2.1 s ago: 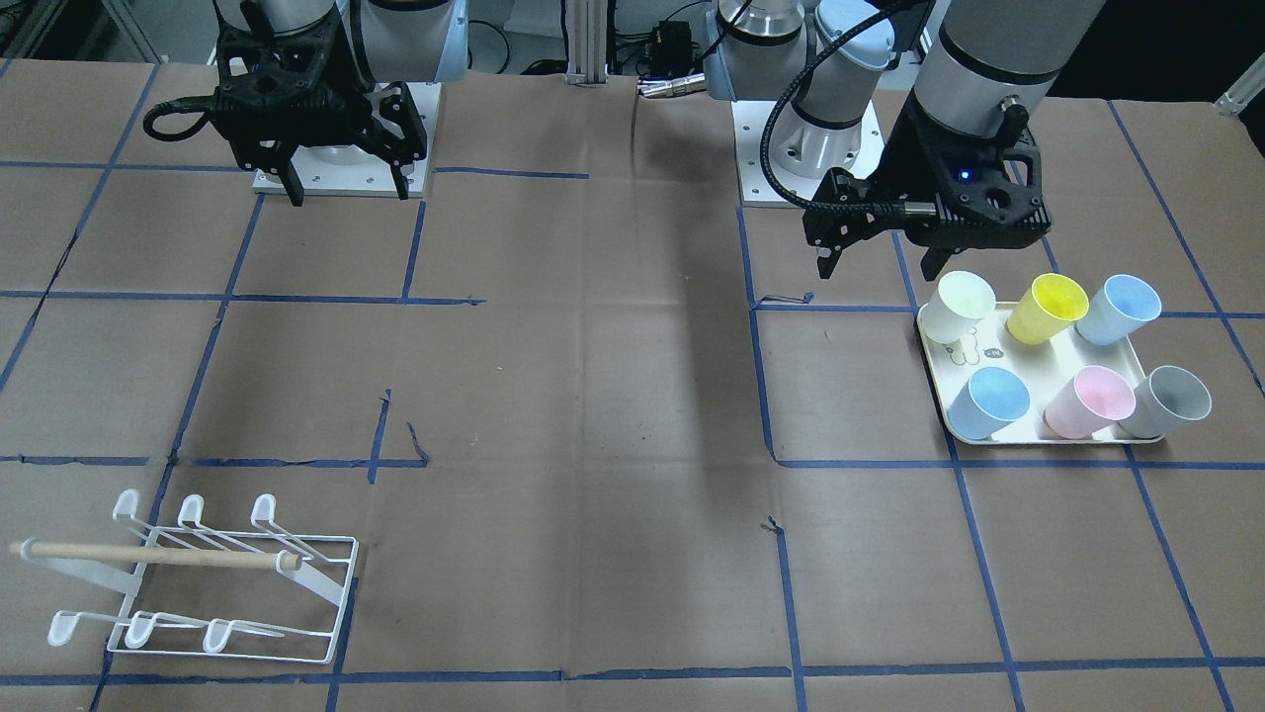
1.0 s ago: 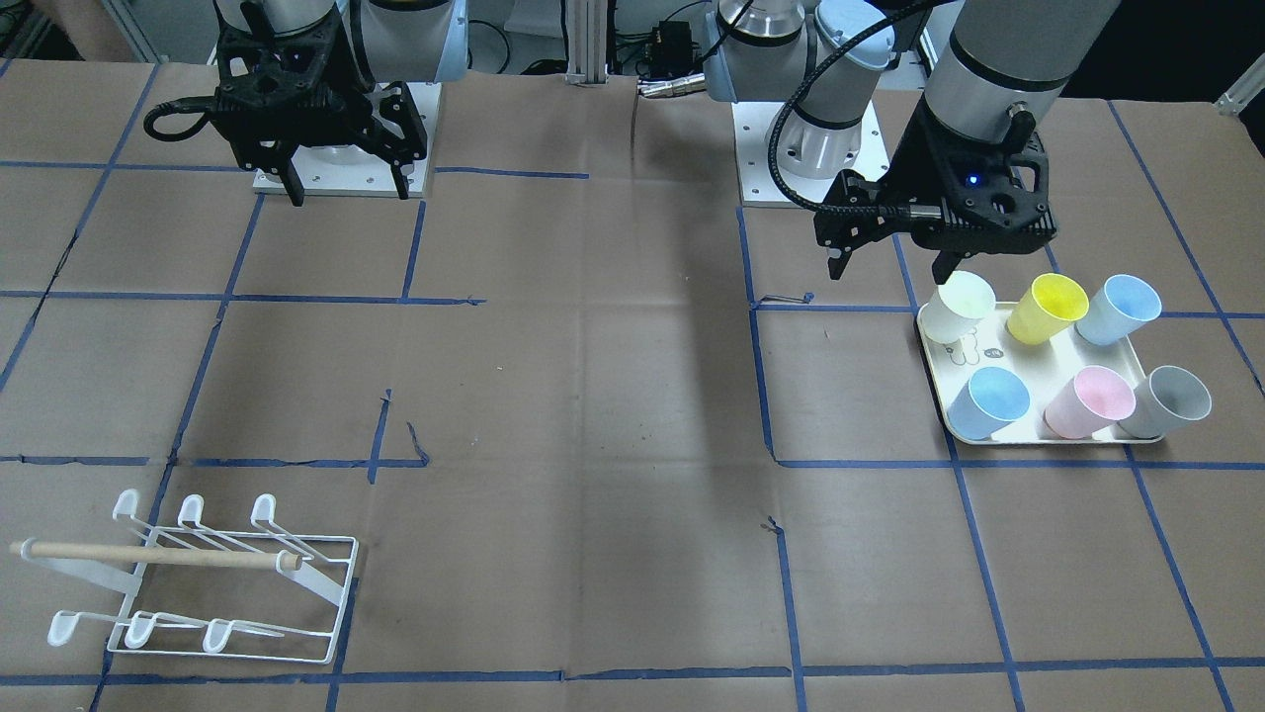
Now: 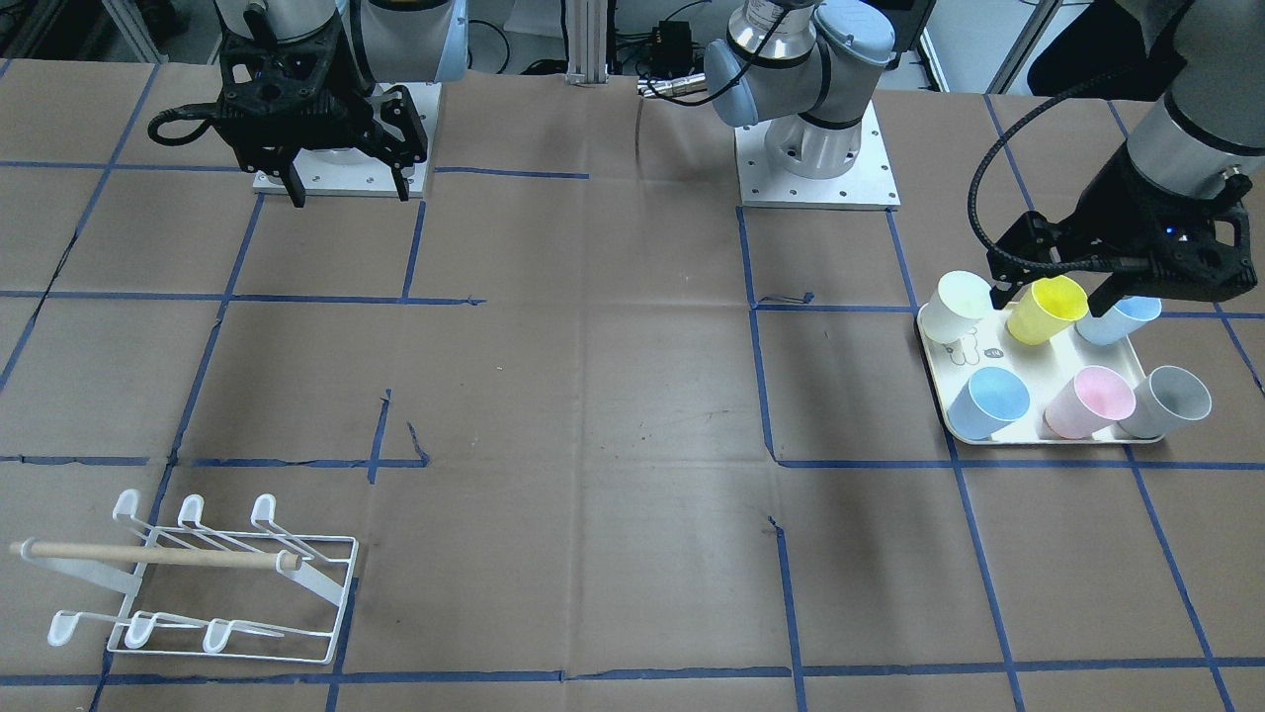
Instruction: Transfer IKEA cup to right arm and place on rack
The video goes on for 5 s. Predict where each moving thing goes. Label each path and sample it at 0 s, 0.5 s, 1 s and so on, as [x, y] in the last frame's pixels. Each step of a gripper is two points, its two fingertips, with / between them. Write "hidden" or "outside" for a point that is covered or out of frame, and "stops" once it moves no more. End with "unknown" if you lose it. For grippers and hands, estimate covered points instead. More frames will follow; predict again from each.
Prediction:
light blue cup: [988, 401] [988, 401] [988, 401] [988, 401] [988, 401] [999, 404] [1016, 408] [1033, 411] [1105, 398] [1063, 424] [1022, 450]
robot's left gripper: [1103, 324]/[1016, 318] [1077, 345]/[1000, 342] [1047, 352]/[974, 349] [1008, 372]/[941, 369] [990, 385]/[926, 381] [981, 390]/[934, 387] [968, 393]/[964, 393] [1022, 394]/[1020, 394] [1089, 372]/[1086, 371] [1086, 375]/[1084, 375] [1012, 410]/[1009, 409]
robot's right gripper: [402, 196]/[308, 202] [400, 184]/[306, 191] [441, 233]/[350, 244] [463, 281]/[391, 282] [475, 293]/[422, 294] [473, 303]/[435, 303] [493, 314]/[473, 322] [504, 324]/[487, 331] [509, 328]/[492, 334] [525, 324]/[507, 331] [526, 323]/[508, 331]

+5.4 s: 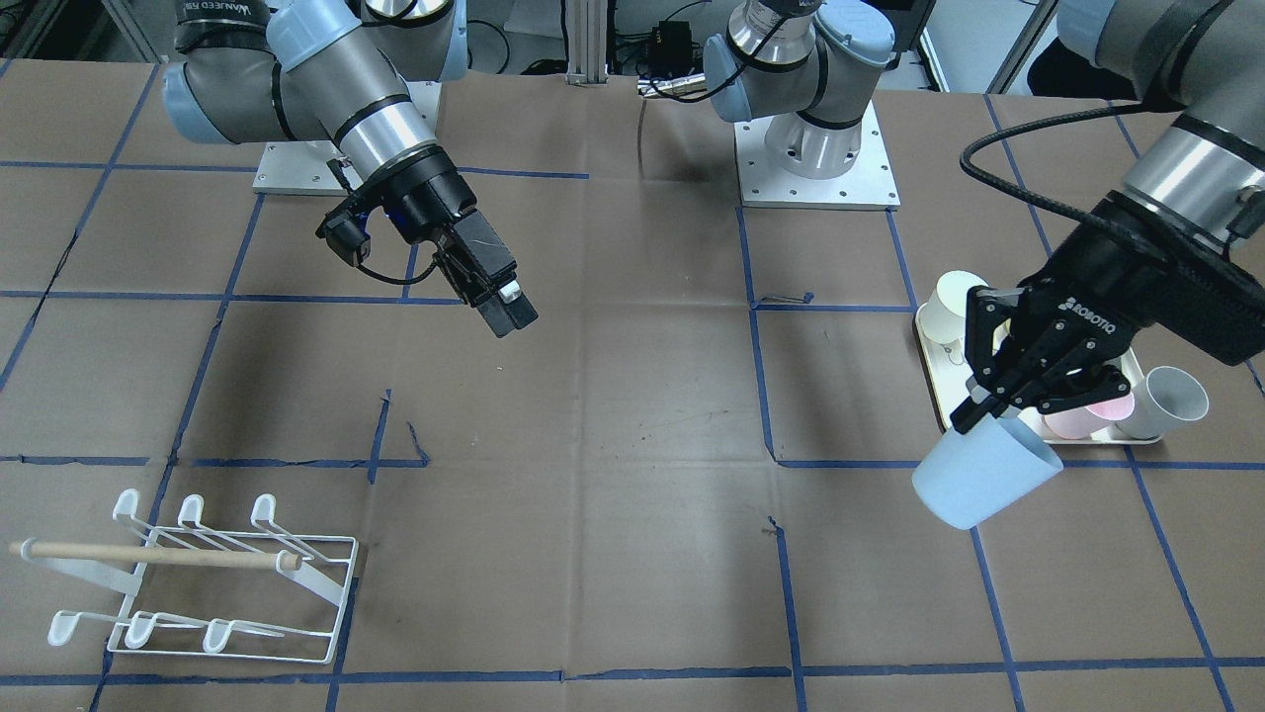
light blue cup: [986, 473] [876, 471] [766, 470] [682, 463] [642, 448] [603, 432] [581, 422] stops
robot's left gripper: [935, 435]/[932, 434] [830, 435]/[827, 432] [730, 436]/[728, 433] [653, 422]/[651, 419] [592, 408]/[590, 406] [581, 391]/[579, 389] [574, 380]/[572, 378] stops
robot's right gripper: [526, 324]/[508, 331] [522, 326]/[505, 333] [514, 327]/[498, 336] [514, 327]/[497, 334] [520, 332]/[503, 335] [522, 356]/[510, 354] [534, 384]/[528, 376] [556, 411]/[550, 400] [561, 420]/[555, 407] [577, 430]/[569, 416] [581, 433]/[575, 420]

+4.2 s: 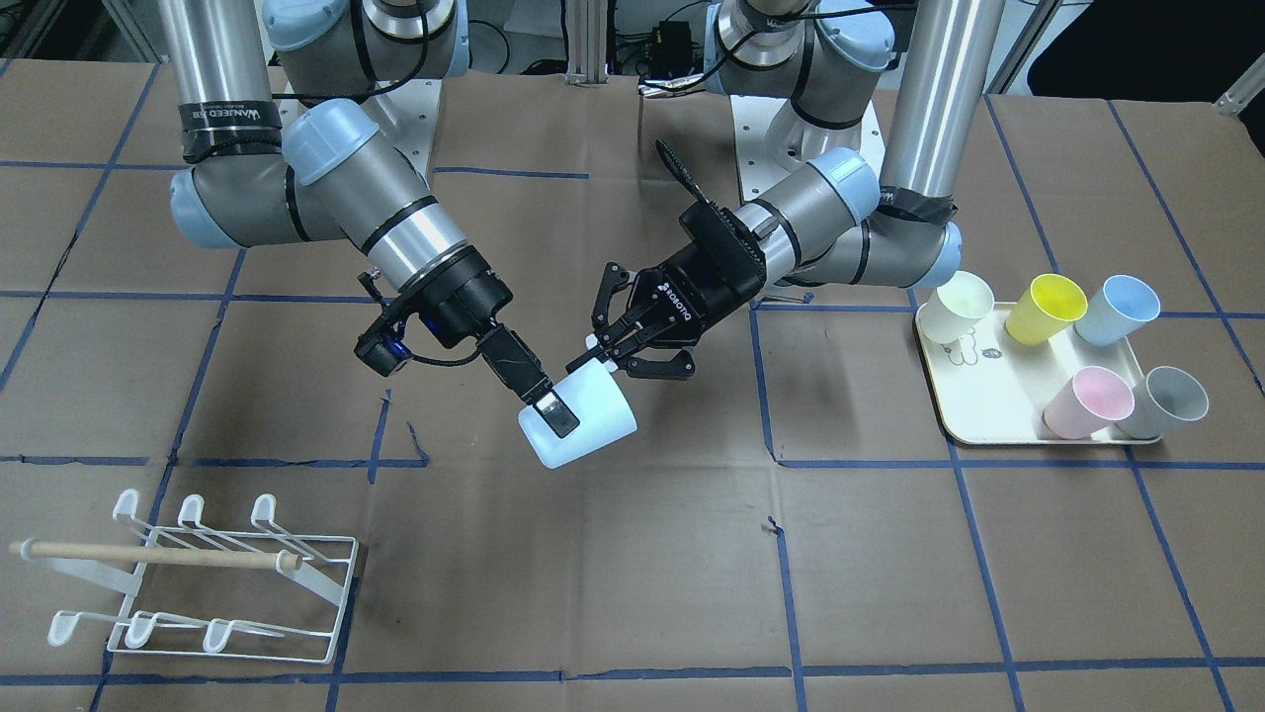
light blue cup: [577, 415] [577, 415] [577, 415] [577, 414] [566, 419] [506, 451] [421, 494] [304, 554] [186, 613] [166, 631] [171, 639]
robot's left gripper: [572, 378]/[570, 376] [572, 378]/[570, 375] [571, 377]/[569, 375] [574, 381]/[568, 373] [606, 406]/[562, 347] [701, 440]/[640, 369] [794, 488]/[729, 424] [873, 595]/[799, 550] [886, 582]/[806, 573] [906, 446]/[825, 451] [917, 320]/[828, 324]
robot's right gripper: [568, 426]/[560, 413] [579, 432]/[572, 417] [583, 435]/[577, 423] [583, 434]/[578, 423] [583, 434]/[577, 423] [543, 457]/[535, 450] [438, 500]/[404, 508] [336, 556]/[270, 570] [227, 619]/[146, 632] [180, 647]/[96, 651] [199, 658]/[120, 660]

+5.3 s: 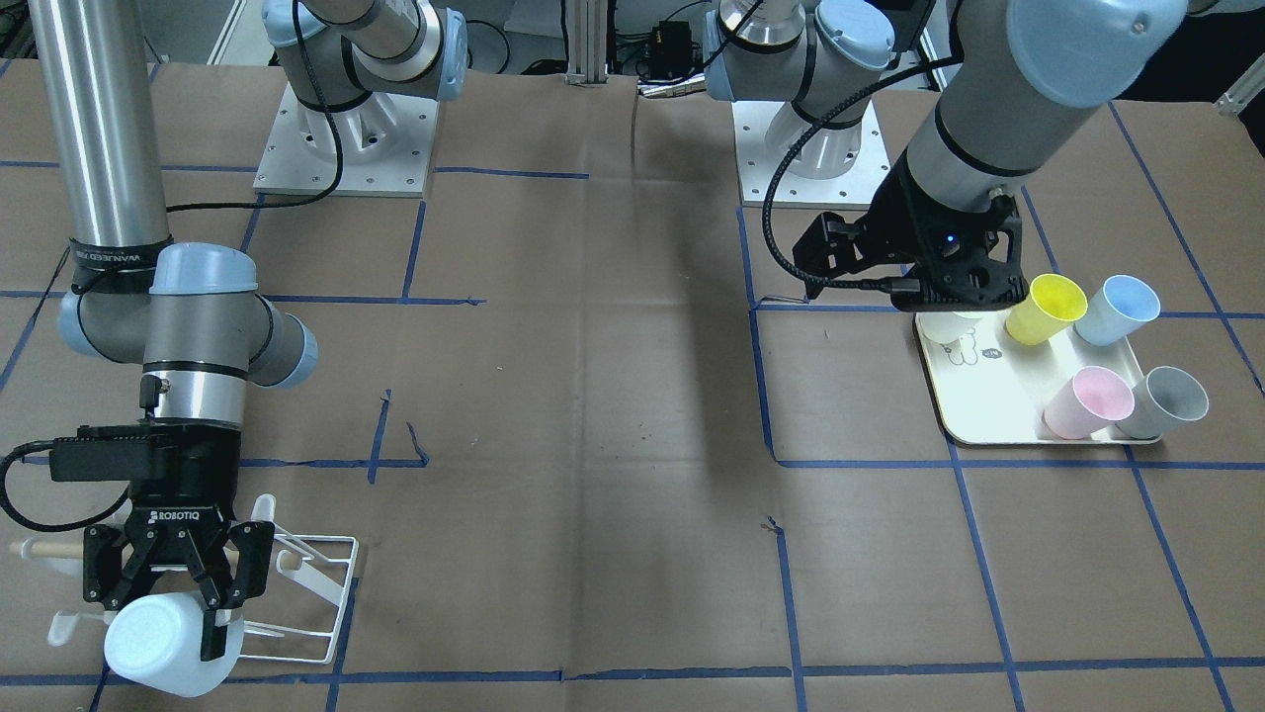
light blue cup: [174, 643] [196, 638] [223, 644] stops
white cup: [957, 307] [957, 307] [957, 307] [957, 307] [957, 307] [957, 307] [957, 307] [957, 307] [968, 309] [985, 314] [1015, 330]
robot's left gripper: [902, 287]/[813, 288] [904, 288]/[817, 285] [974, 276]/[889, 274] [1038, 242]/[964, 239] [1046, 219]/[976, 217] [1010, 251]/[945, 251] [981, 277]/[919, 276] [967, 293]/[909, 292] [959, 295]/[913, 294] [950, 293]/[945, 293] [985, 305]/[983, 305]
robot's right gripper: [210, 654]/[132, 656] [230, 648]/[156, 649] [251, 640]/[154, 642] [242, 643]/[142, 645] [258, 607]/[142, 621] [424, 531]/[324, 563] [517, 487]/[451, 521] [531, 466]/[474, 501] [545, 451]/[488, 489] [554, 447]/[500, 484] [555, 446]/[500, 483]

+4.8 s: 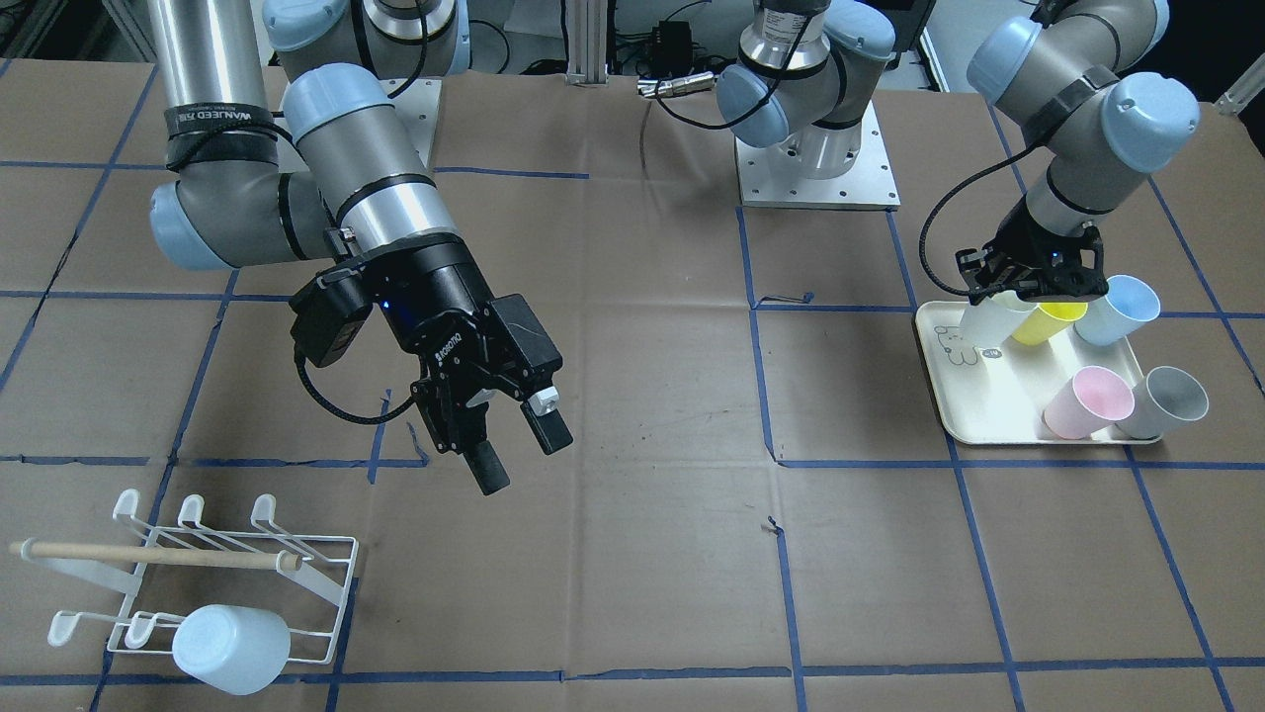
white cup: [996, 316] [1054, 359] [1088, 408] [1050, 476] [965, 482] [874, 465] [797, 435] [703, 418] [669, 409] [638, 401] [627, 397]
robot's left gripper: [973, 299]/[971, 299] [1022, 314]/[1020, 313] [1073, 378]/[1071, 377] [1035, 444]/[1033, 443] [938, 450]/[936, 448] [854, 420]/[852, 418] [784, 394]/[782, 391] [696, 380]/[695, 377] [645, 364]/[643, 362] [626, 362]/[625, 359] [626, 359]/[624, 356]
robot's right gripper: [555, 446]/[500, 484] [559, 444]/[504, 482] [566, 441]/[510, 479] [553, 413]/[503, 452] [527, 369]/[489, 405] [523, 366]/[492, 399] [525, 374]/[504, 400] [519, 398]/[514, 410] [527, 424]/[527, 424] [534, 423]/[533, 424] [561, 418]/[556, 419]

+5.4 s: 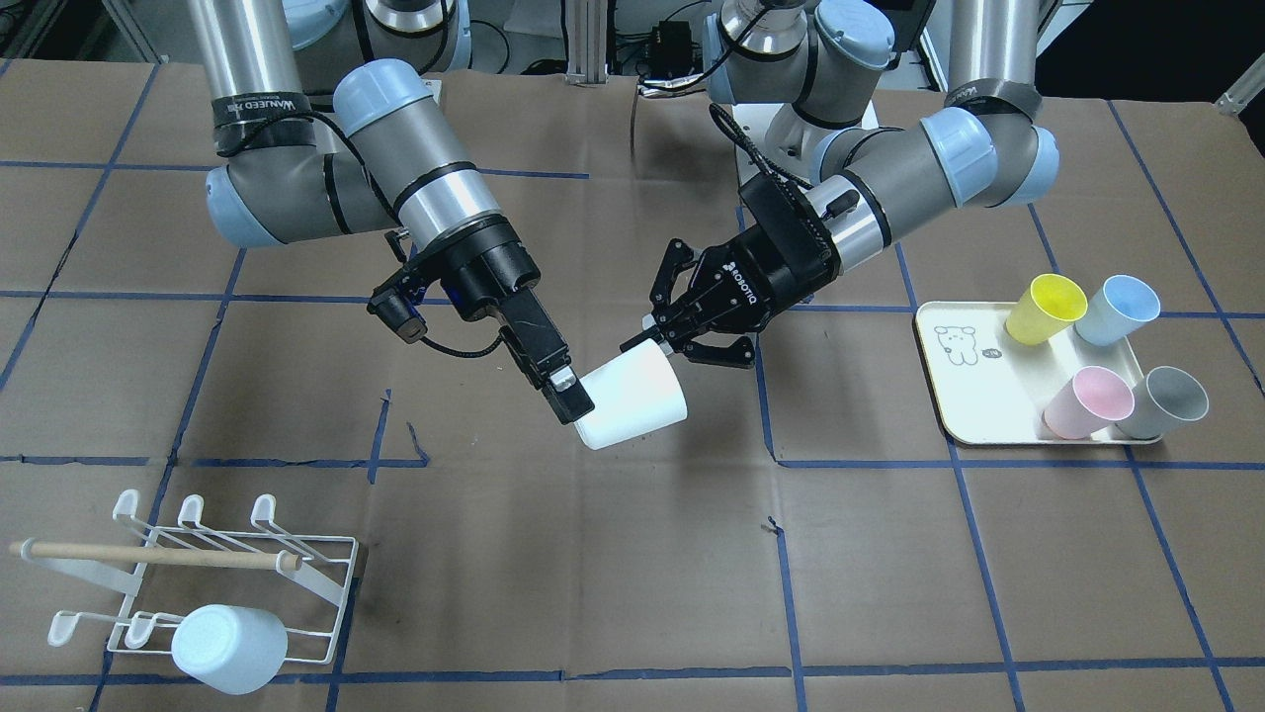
white cup: [627, 396] [627, 396] [627, 396] [627, 394] [625, 396] [620, 401] [601, 413] [488, 463] [369, 502] [232, 542] [95, 583]
robot's left gripper: [626, 358]/[624, 356] [626, 358]/[624, 355] [626, 358]/[625, 355] [626, 357]/[625, 354] [627, 357]/[623, 350] [642, 373]/[619, 335] [739, 405]/[681, 328] [842, 440]/[767, 366] [909, 492]/[826, 450] [922, 482]/[838, 465] [918, 389]/[833, 384]
robot's right gripper: [591, 410]/[581, 414] [608, 416]/[596, 418] [622, 420]/[608, 422] [626, 426]/[614, 426] [629, 432]/[619, 431] [629, 434]/[618, 433] [607, 452]/[598, 450] [491, 502]/[484, 504] [351, 541]/[310, 560] [215, 582]/[133, 596] [109, 619]/[16, 620]

